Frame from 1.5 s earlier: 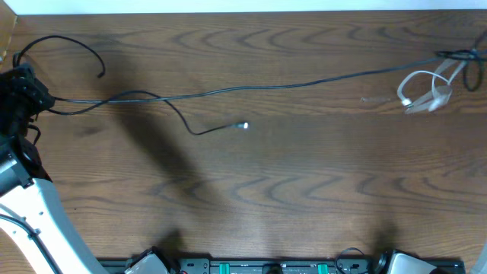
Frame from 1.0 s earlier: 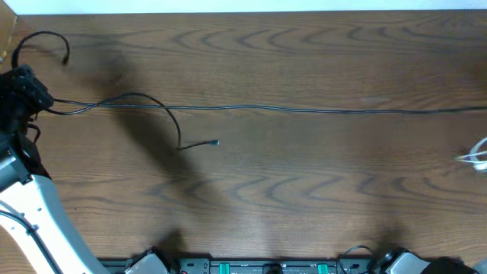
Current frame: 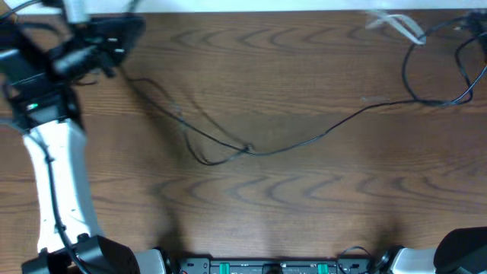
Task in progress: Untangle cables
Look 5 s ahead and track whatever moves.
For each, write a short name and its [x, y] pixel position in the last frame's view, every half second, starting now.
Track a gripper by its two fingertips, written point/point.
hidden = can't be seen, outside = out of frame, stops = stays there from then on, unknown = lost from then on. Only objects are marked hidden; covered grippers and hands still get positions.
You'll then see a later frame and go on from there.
white cable: [401, 27] [374, 77] [348, 128] [339, 139] [336, 140] [336, 141] [336, 141] [336, 142] [333, 141] [317, 139] [341, 131]
long black cable: [342, 110] [336, 121] [329, 131] [323, 138] [319, 141] [318, 141] [318, 141] [318, 140] [316, 135] [304, 113] [312, 126]
short black cable: [183, 126] [212, 145] [241, 164] [249, 167] [252, 167] [253, 166] [253, 166] [253, 165] [244, 157] [207, 126] [213, 186]
robot's left gripper: [146, 22]/[146, 23] [186, 39]/[186, 40] [246, 66]/[246, 66] [204, 68]/[234, 84] [198, 88]/[220, 103] [207, 100]/[226, 115] [216, 96]/[232, 115] [222, 112]/[231, 123] [225, 94]/[226, 95] [190, 38]/[192, 40] [216, 44]/[217, 45]
robot's right gripper: [471, 17]/[471, 17] [441, 41]/[441, 41] [388, 43]/[388, 43] [369, 53]/[369, 53] [364, 54]/[364, 54] [364, 56]/[364, 56] [364, 59]/[364, 59] [364, 59]/[364, 59] [365, 59]/[365, 59] [366, 60]/[366, 60] [440, 51]/[440, 51]

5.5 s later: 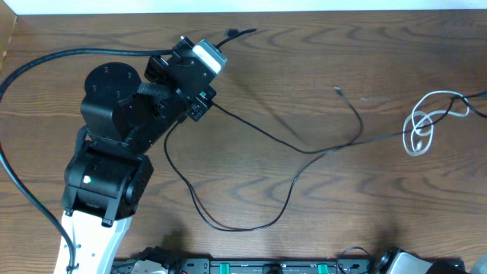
white cable: [426, 122] [375, 129] [346, 134] [350, 136] [354, 138] stops
long black cable: [327, 129] [318, 127] [311, 127] [310, 131] [309, 135] stops
short black cable: [255, 171] [250, 171] [248, 172] [249, 173] [251, 175] [251, 175] [251, 175] [251, 175] [246, 167] [237, 153] [229, 139]
robot's left gripper: [216, 49]/[218, 50] [219, 56]/[221, 57] [210, 72]/[235, 98] [241, 140]/[250, 160] [259, 168]/[260, 185] [301, 154]/[303, 170] [300, 143]/[305, 159] [301, 140]/[307, 158] [303, 151]/[303, 152] [304, 125]/[305, 126] [268, 43]/[269, 45]
robot's right gripper: outside [435, 51]/[435, 51] [367, 73]/[381, 70] [373, 69]/[390, 65] [376, 69]/[393, 65] [377, 69]/[394, 66] [377, 69]/[393, 66] [377, 71]/[393, 67] [377, 71]/[393, 67] [377, 71]/[393, 67] [371, 74]/[386, 70]

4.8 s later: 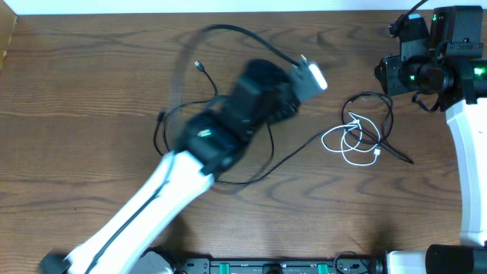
short black cable: [232, 145] [224, 129] [209, 126] [194, 126] [200, 118] [206, 102] [225, 105] [259, 129] [285, 148] stops
robot's left gripper: [291, 72]/[291, 73] [268, 35]/[270, 37] [250, 23]/[251, 24] [210, 18]/[212, 20] [197, 17]/[199, 18] outside outside [285, 16]/[286, 18] [263, 22]/[282, 50] [231, 54]/[250, 76] [230, 60]/[251, 84]
robot's right gripper: [377, 72]/[392, 68] [327, 88]/[341, 81] [270, 101]/[275, 96] [251, 57]/[263, 53] [315, 58]/[342, 53] [307, 74]/[333, 65] [309, 80]/[335, 71] [312, 87]/[335, 78] [313, 90]/[336, 81] [304, 119]/[325, 112] [323, 127]/[344, 126]

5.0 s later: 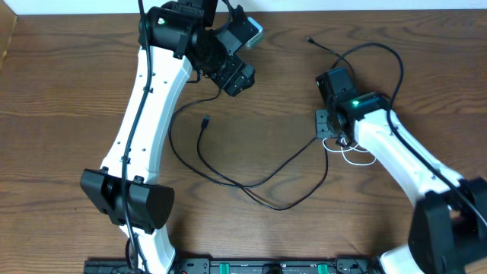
white cable: [354, 139] [354, 139] [355, 140] [355, 140] [355, 140] [355, 140] [355, 140] [356, 140] [358, 140] [359, 140] [366, 142]
short black cable: [288, 148] [288, 148] [288, 148] [286, 147] [285, 147] [285, 147] [285, 146] [312, 150] [358, 159] [403, 167] [419, 176]
robot's left gripper: [230, 60]/[251, 84] [229, 64]/[252, 90] [229, 65]/[252, 91] [229, 65]/[252, 91] [229, 66]/[251, 92] [228, 66]/[251, 92] [228, 66]/[251, 92] [228, 66]/[251, 92] [228, 68]/[251, 94] [227, 69]/[250, 95] [227, 71]/[250, 97]
robot's right gripper: [323, 127]/[344, 126] [308, 116]/[330, 114] [305, 123]/[328, 121] [316, 121]/[317, 121] [316, 120]/[316, 120] [310, 122]/[321, 122] [316, 122]/[317, 122] [317, 112]/[317, 112] [398, 41]/[398, 41] outside outside

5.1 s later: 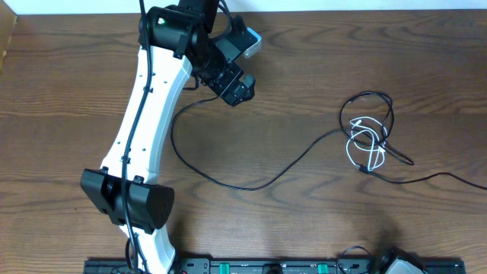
short black cable: [422, 178] [440, 202] [422, 217] [424, 202] [422, 209] [416, 222] [411, 225] [407, 225] stops
robot's right gripper: outside outside outside outside outside outside outside [480, 164]/outside [432, 199]/[440, 235] [428, 205]/[428, 239] [456, 204]/[450, 241]

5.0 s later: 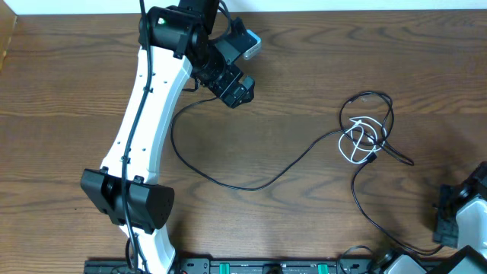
short black cable: [407, 225] [407, 225] [407, 225] [406, 224] [403, 220] [406, 206] [424, 185] [446, 177] [457, 174] [467, 174] [467, 183]
robot's right gripper: [456, 204]/[450, 241] [479, 216]/[485, 252] [471, 209]/[485, 244] [479, 220]/[484, 234] [485, 235]/[485, 235] [483, 198]/[483, 198] outside outside outside outside outside

